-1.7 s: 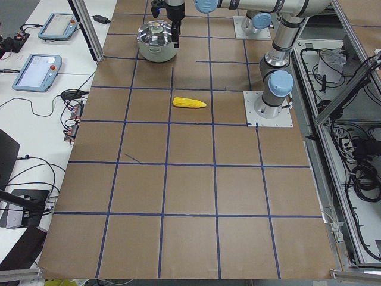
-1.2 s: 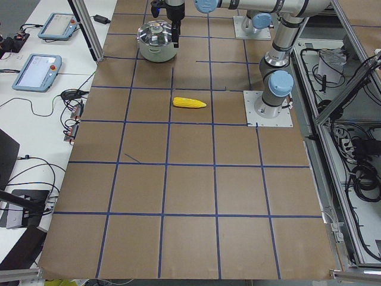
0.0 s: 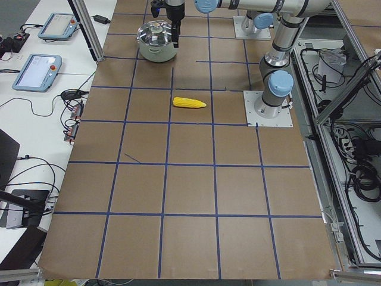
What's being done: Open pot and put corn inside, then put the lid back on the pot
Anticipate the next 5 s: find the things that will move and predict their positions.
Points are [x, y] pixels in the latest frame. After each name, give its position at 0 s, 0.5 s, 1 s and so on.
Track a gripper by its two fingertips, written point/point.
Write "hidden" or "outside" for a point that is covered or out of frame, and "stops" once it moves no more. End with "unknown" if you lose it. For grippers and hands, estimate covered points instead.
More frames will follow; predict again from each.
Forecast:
robot's left gripper: [176, 48]/[178, 36] [176, 48]/[178, 36] [176, 48]/[178, 36] [176, 48]/[178, 36] [176, 48]/[178, 36] [176, 48]/[178, 36] [176, 48]/[178, 36] [177, 49]/[179, 37] [179, 62]/[181, 50] [182, 85]/[185, 73] [183, 102]/[186, 90]
robot's right gripper: outside [168, 21]/[167, 13] [159, 29]/[158, 21] [159, 33]/[158, 25] [159, 33]/[158, 25] [159, 32]/[158, 28] [158, 28]/[157, 23] [156, 0]/outside outside stops

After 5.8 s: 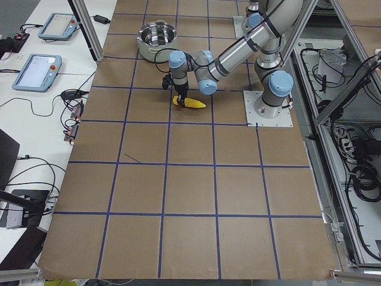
yellow corn cob: [189, 103] [181, 84] [172, 64] [165, 48] [159, 36] [155, 33] [157, 38] stops
glass pot lid: hidden hidden hidden hidden hidden hidden hidden hidden hidden [155, 12] [156, 20]
robot's left gripper: [183, 106]/[186, 99] [180, 101]/[181, 98] [170, 75]/[171, 72] [161, 45]/[161, 42] [154, 34]/[155, 32] [152, 35]/[153, 33] [147, 38]/[151, 29] [145, 40]/[148, 29] [157, 50]/[161, 38] [179, 47]/[182, 36] [182, 51]/[184, 39]
robot's right gripper: outside outside outside outside outside outside outside outside outside [157, 14]/[158, 9] [159, 24]/[160, 20]

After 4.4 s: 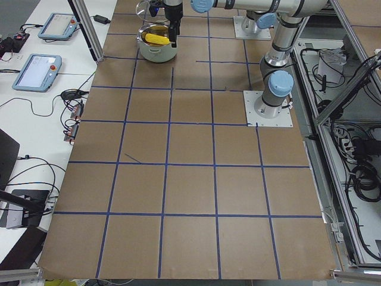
glass pot lid: [155, 10] [156, 18] [157, 25] [158, 32] stops
robot's right gripper: [157, 9]/[158, 4] [159, 23]/[159, 18] [160, 28]/[161, 23] [160, 31]/[161, 26] [160, 32]/[161, 27] [158, 31]/[159, 26] [158, 31]/[159, 26] [158, 32]/[159, 27] [158, 31]/[158, 22] [156, 16]/[156, 8] outside

